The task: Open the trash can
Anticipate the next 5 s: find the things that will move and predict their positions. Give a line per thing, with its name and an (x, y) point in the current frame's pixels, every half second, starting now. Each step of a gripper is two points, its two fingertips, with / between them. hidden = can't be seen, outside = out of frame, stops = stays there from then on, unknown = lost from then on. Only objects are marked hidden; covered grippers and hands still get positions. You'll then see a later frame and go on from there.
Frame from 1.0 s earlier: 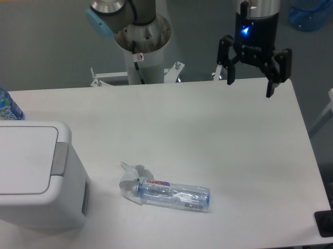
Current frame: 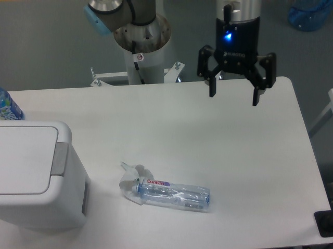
gripper: (255, 103)/(215, 95) (227, 120)/(186, 115) (185, 143)/(143, 140) (155, 153)/(111, 150) (122, 165)/(80, 158) (106, 166)/(65, 158) (103, 166)/(62, 158) (104, 168)/(63, 160) (104, 169)/(64, 161) (103, 170)/(62, 161) (143, 166)/(103, 160)

